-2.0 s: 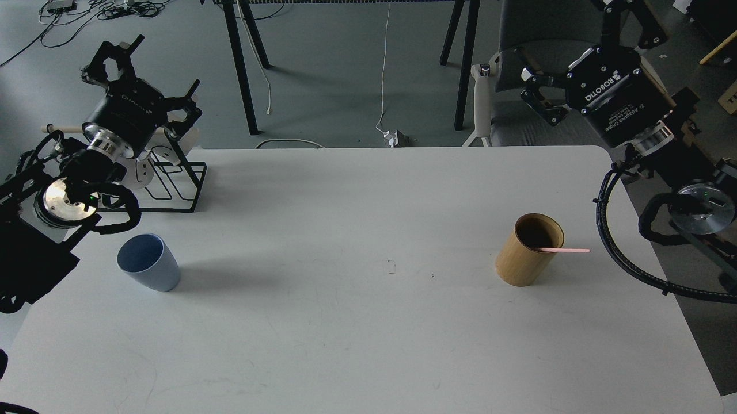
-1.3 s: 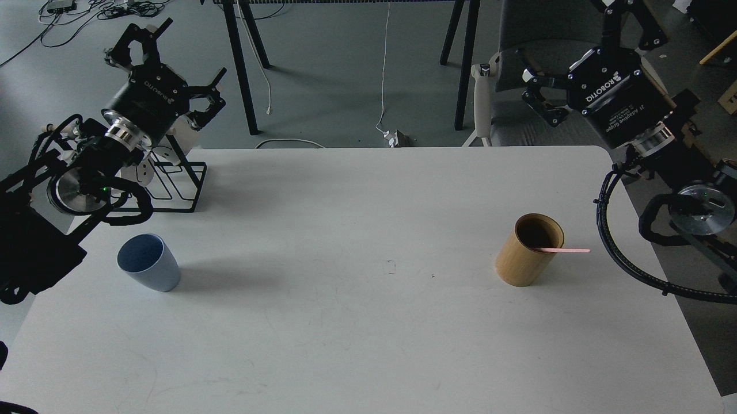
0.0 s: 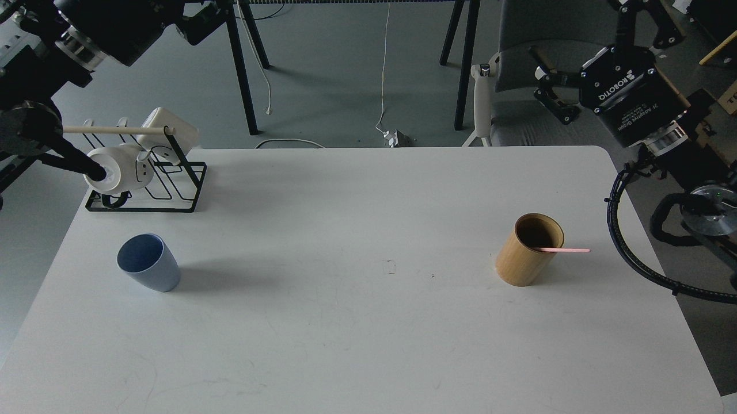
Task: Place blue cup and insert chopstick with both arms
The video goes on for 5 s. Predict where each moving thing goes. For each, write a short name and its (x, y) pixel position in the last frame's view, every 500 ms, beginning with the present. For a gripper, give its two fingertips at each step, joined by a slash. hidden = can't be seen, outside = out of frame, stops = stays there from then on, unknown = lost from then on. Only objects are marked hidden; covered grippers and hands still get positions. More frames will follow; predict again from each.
blue cup: (149, 262) (149, 262) (149, 262) (149, 262) (149, 262) (149, 262) (147, 264) (194, 243) (280, 207) (360, 249) (373, 245)
robot's left gripper: outside outside/(143, 29) (157, 172)/(123, 173) (137, 228)/(99, 224) (142, 244)/(108, 241) (134, 253)/(105, 250) (126, 252)/(118, 251) (135, 245)/(135, 245) (260, 185)/(260, 185) (350, 229)/(349, 228) (368, 225)/(367, 224)
robot's right gripper: outside/(532, 44) outside/(537, 46) outside/(539, 56) (602, 1)/(541, 58) (609, 6)/(548, 63) (608, 9)/(548, 65) (607, 15)/(548, 70) (608, 19)/(550, 73) outside/(620, 24) outside/(636, 27) outside/(634, 30)

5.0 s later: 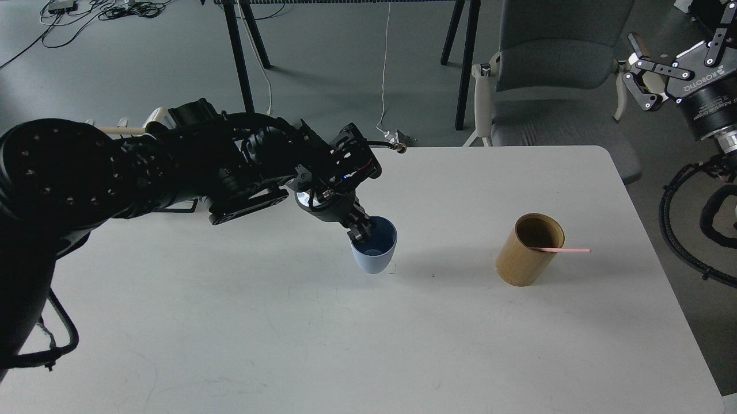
blue cup: (373, 245) (377, 256) (371, 264) (380, 263) stops
robot's left gripper: (368, 225)/(368, 224) (368, 236)/(367, 235) (364, 249)/(361, 244) (397, 251)/(372, 227) (387, 188)/(356, 187) (337, 39)/(338, 80) (328, 44)/(333, 87) (331, 58)/(336, 100) (327, 68)/(333, 109) (327, 75)/(332, 116) (329, 78)/(334, 119)
robot's right gripper: outside/(634, 30) outside/(632, 36) outside/(631, 40) outside/(633, 37) outside outside (649, 76)/(681, 71) (599, 204)/(634, 188) (573, 236)/(606, 216) (560, 254)/(591, 236) (556, 241)/(579, 229)

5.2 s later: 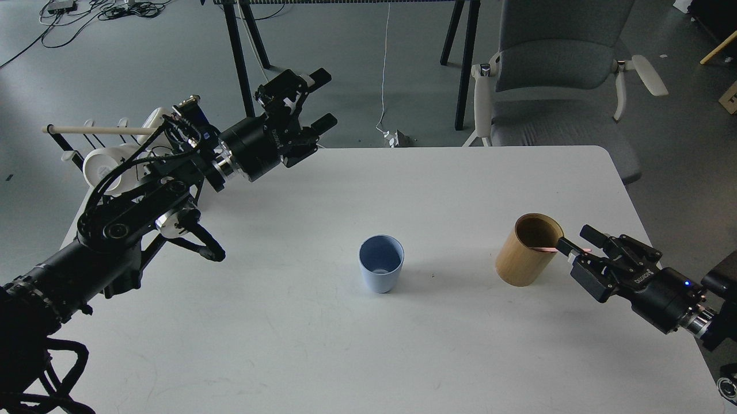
pink chopstick: (550, 250) (552, 249) (554, 248) (555, 248) (556, 247) (557, 246) (574, 214) (591, 180) (517, 157) (463, 190) (431, 217)
robot's left gripper: (328, 80)/(333, 121) (326, 86)/(331, 126) (326, 86)/(331, 126) (326, 86)/(330, 126) (325, 89)/(330, 129) (324, 91)/(329, 131) (324, 92)/(329, 131) (319, 99)/(325, 138) (315, 106)/(321, 145) (311, 111)/(316, 150) (309, 114)/(314, 152)
robot's right gripper: (558, 240)/(579, 229) (555, 239)/(570, 231) (557, 243)/(568, 238) (559, 240)/(566, 236) (560, 237)/(564, 235) (560, 232)/(563, 231) (575, 209)/(577, 208) (606, 164)/(608, 163) (532, 129)/(534, 128) (446, 183)/(448, 181) (434, 194)/(435, 193)

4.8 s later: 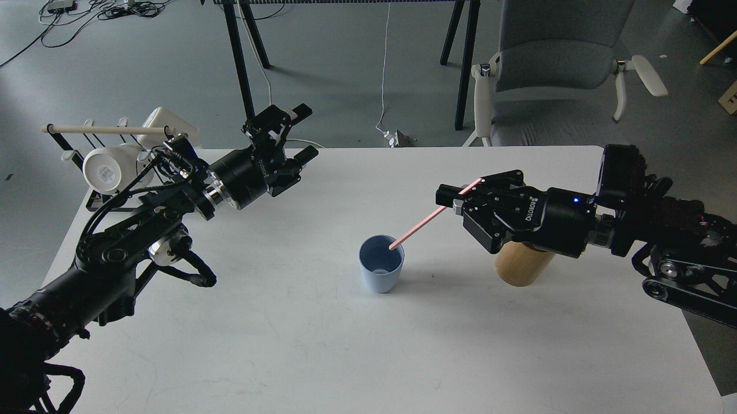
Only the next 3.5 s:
pink chopstick: (435, 214) (423, 223) (409, 249) (407, 255) stops
robot's left gripper: (309, 114)/(315, 152) (308, 115)/(313, 153) (311, 117)/(316, 155) (311, 117)/(316, 155) (271, 64)/(290, 107) (251, 39)/(282, 85) (251, 48)/(283, 94) (231, 79)/(262, 122)
robot's right gripper: (436, 195)/(437, 194) (422, 208)/(423, 206) (401, 226)/(413, 204) (404, 188)/(428, 156) (522, 25)/(526, 56) (529, 56)/(490, 105) (533, 40)/(482, 94) (555, 3)/(494, 56)

